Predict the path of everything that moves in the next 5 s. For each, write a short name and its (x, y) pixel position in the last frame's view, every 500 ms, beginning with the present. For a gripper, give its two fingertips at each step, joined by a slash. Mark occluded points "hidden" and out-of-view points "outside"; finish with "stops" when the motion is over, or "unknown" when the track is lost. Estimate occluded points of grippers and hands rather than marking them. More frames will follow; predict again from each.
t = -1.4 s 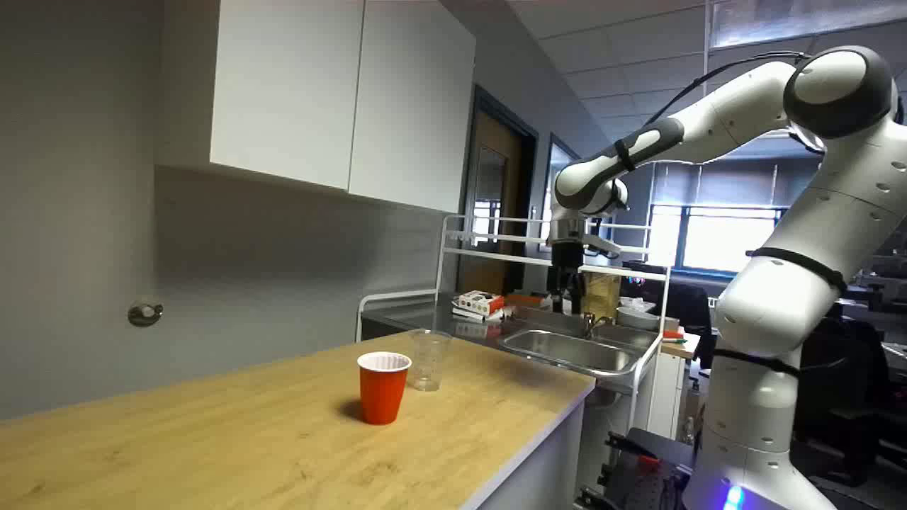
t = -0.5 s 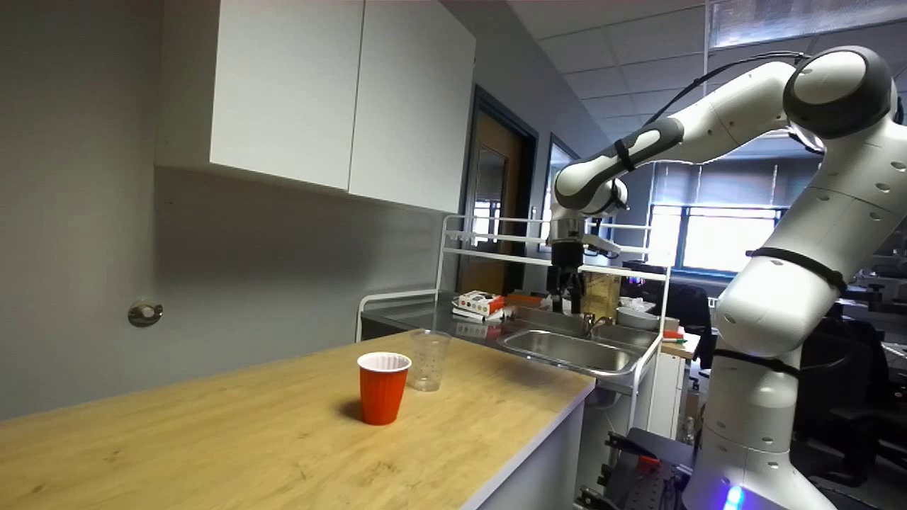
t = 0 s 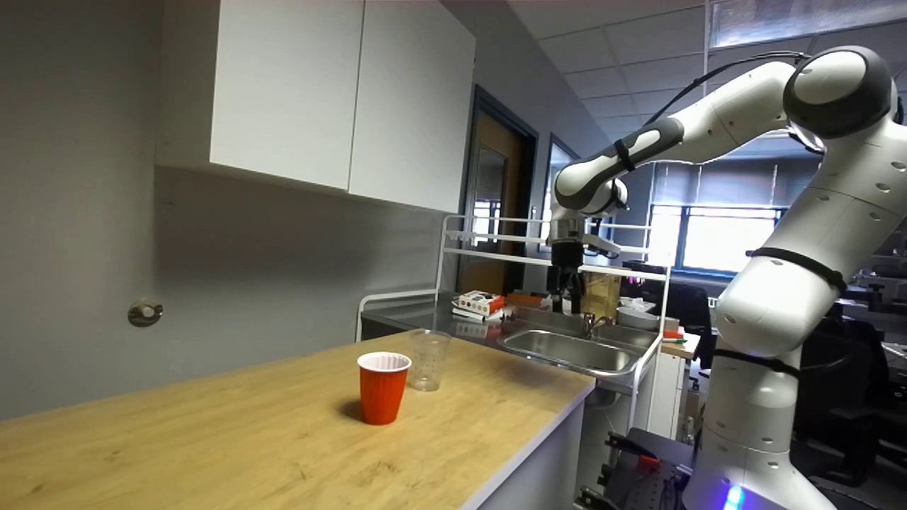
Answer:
gripper: (576, 314)/(558, 313) (572, 315)/(553, 314) (547, 316)/(527, 318) (514, 321)/(491, 326) (478, 326)/(455, 334) (448, 333)/(426, 344) (425, 346)/(404, 361) (409, 356)/(392, 376) (400, 359)/(394, 377) (407, 362)/(409, 374) (416, 370)/(418, 376)

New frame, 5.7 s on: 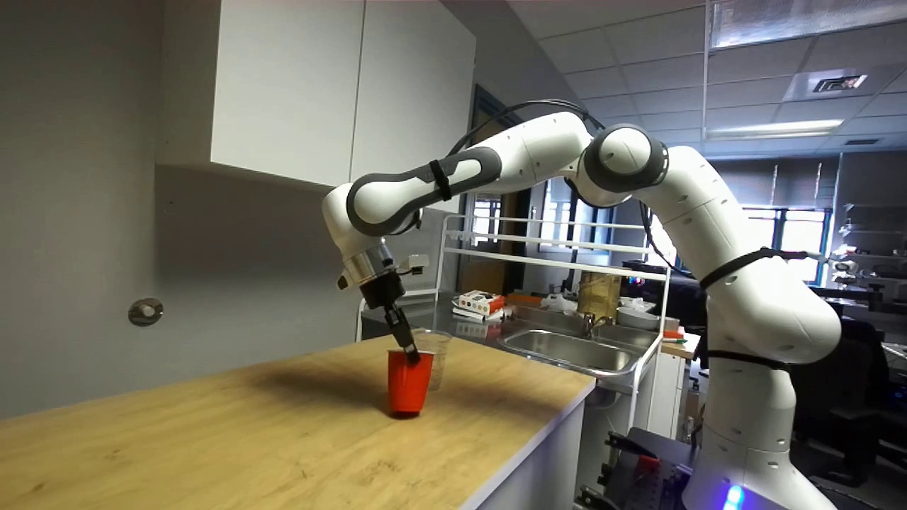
red plastic cup: (410, 381) (415, 363) (412, 350) (410, 330) (415, 296) (422, 284) (414, 292) (410, 297) (414, 294) (420, 292) (422, 293)
gripper: (416, 358)/(416, 359) (421, 342)/(421, 343) (419, 329)/(419, 330) (417, 310)/(417, 310) (425, 274)/(425, 274) (438, 265)/(438, 265) (433, 272)/(433, 271) (425, 282)/(425, 281) (431, 278)/(432, 277) (438, 277)/(439, 276) (441, 281)/(442, 279)

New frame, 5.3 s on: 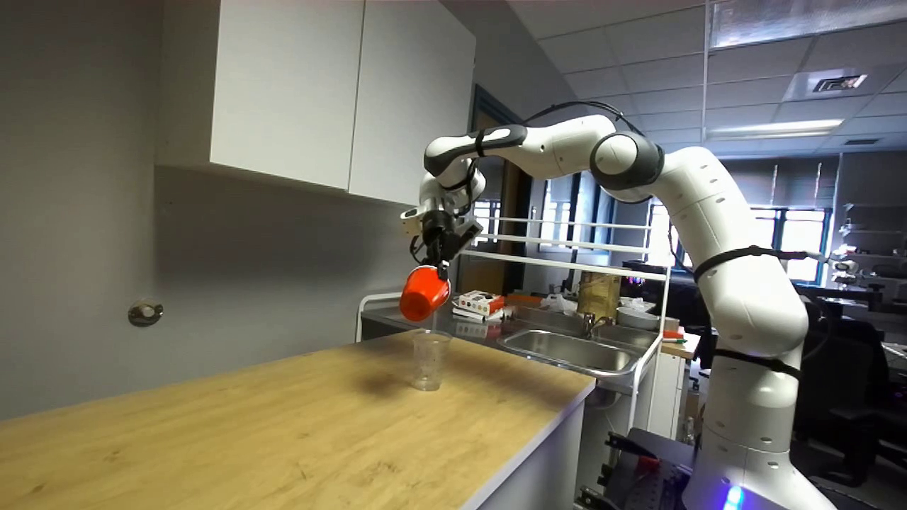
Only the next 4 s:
brown food pieces: hidden hidden hidden hidden hidden (427, 348) (427, 362) (427, 374) (427, 376)

